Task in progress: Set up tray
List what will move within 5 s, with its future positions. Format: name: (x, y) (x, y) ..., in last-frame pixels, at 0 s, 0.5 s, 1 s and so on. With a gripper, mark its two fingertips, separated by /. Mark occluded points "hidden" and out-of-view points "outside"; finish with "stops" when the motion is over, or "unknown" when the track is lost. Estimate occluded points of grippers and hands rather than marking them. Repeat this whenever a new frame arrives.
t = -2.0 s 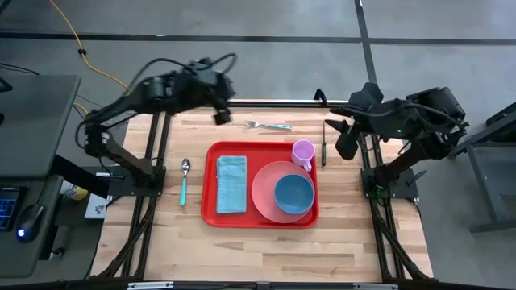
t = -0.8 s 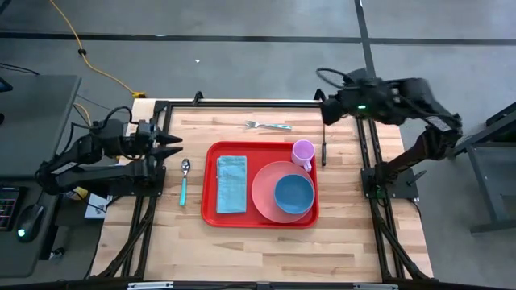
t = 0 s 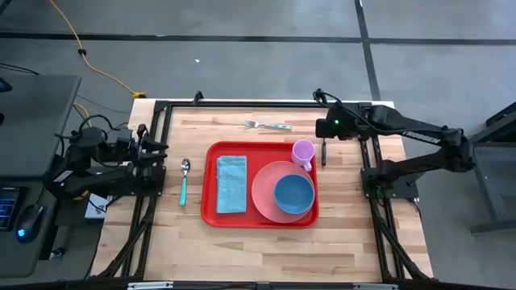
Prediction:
black-handled knife: (324, 146) (324, 146) (324, 146) (324, 146) (324, 146) (324, 146) (324, 145) (324, 144) (325, 141) (326, 138) (323, 128)
robot's right gripper: (326, 130)/(332, 131) (325, 140)/(334, 141) (320, 144)/(328, 146) (318, 149)/(328, 150) (317, 151)/(326, 152) (317, 152)/(324, 153) (319, 152)/(323, 152) (320, 151)/(321, 151) (322, 151)/(322, 151) (325, 148)/(325, 148) (327, 139)/(327, 139)

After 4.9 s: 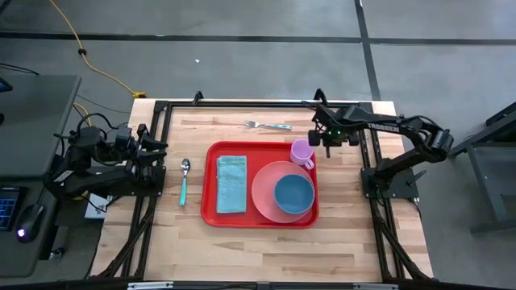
black-handled knife: (327, 135) (311, 99) (267, 103) (235, 137) (229, 148) (214, 163) (207, 172) (212, 176) (216, 180) (220, 183) (225, 186)
robot's right gripper: (326, 143)/(326, 143) (310, 111)/(311, 111) (268, 117)/(268, 117) (234, 152)/(234, 152) (226, 166)/(226, 166) (221, 173)/(222, 173) (213, 182)/(213, 182) (225, 181)/(225, 181) (223, 193)/(223, 193) (219, 193)/(219, 193) (223, 197)/(223, 197)

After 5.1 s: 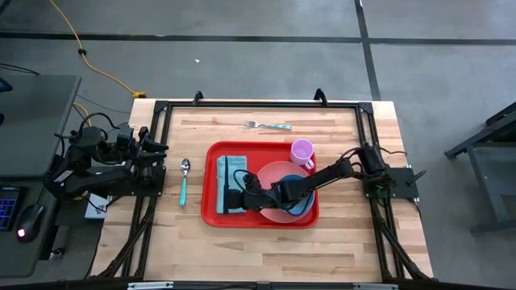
black-handled knife: (226, 186) (234, 186) stops
robot's left gripper: (169, 148)/(167, 155) (169, 148)/(166, 156) (169, 148)/(166, 156) (169, 149)/(166, 157) (169, 149)/(166, 157) (169, 149)/(166, 157) (169, 149)/(166, 157) (169, 149)/(166, 157) (169, 145)/(167, 152) (168, 135)/(168, 142) (167, 132)/(168, 139)
robot's right gripper: (224, 198)/(224, 199) (231, 198)/(232, 198) (234, 192)/(235, 192) (234, 190)/(235, 190) (237, 192)/(239, 192) (234, 191)/(238, 192) (218, 180)/(222, 180) (202, 155)/(204, 152) (221, 112)/(223, 106) (281, 90)/(285, 85) (287, 97)/(290, 93)

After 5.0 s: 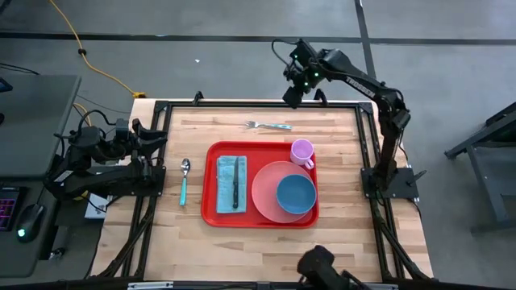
robot's right gripper: (287, 97)/(290, 93) (284, 111)/(285, 106) (273, 125)/(273, 121) (275, 127)/(276, 123) (279, 126)/(280, 119) (281, 130)/(281, 121) (282, 133)/(283, 124) (281, 131)/(282, 122) (280, 134)/(281, 126) stops

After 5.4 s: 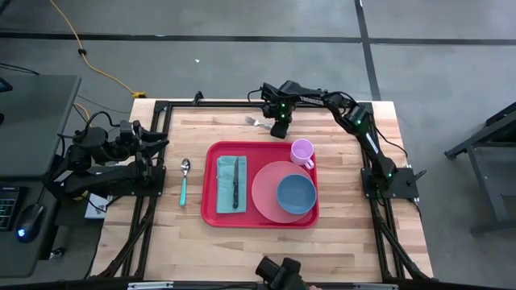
fork with teal handle: (268, 126) (268, 127) (267, 128) (266, 126) (253, 134) (232, 149) (221, 155) (222, 165) (223, 174) (224, 177) (225, 180)
robot's right gripper: (279, 134)/(279, 133) (279, 134)/(279, 134) (280, 134)/(280, 134) (280, 129)/(280, 129) (269, 136)/(269, 136) (244, 164)/(244, 164) (230, 168)/(230, 168) (222, 186)/(222, 186) (227, 191)/(227, 191) (225, 195)/(225, 195) (224, 196)/(224, 196)

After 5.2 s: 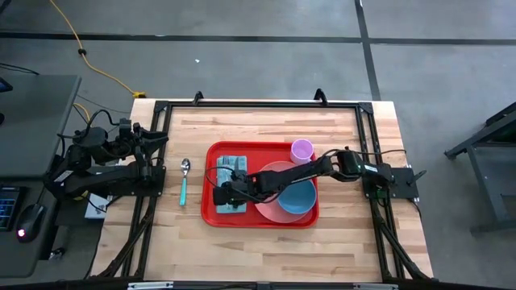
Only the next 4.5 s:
robot's right gripper: (226, 199)/(226, 199) (228, 199)/(228, 199) (226, 200)/(226, 200) (225, 196)/(227, 196) (222, 193)/(226, 193) (204, 177)/(207, 174) (203, 173)/(204, 170) (211, 151)/(211, 148) (227, 157)/(227, 157) (237, 141)/(237, 141)

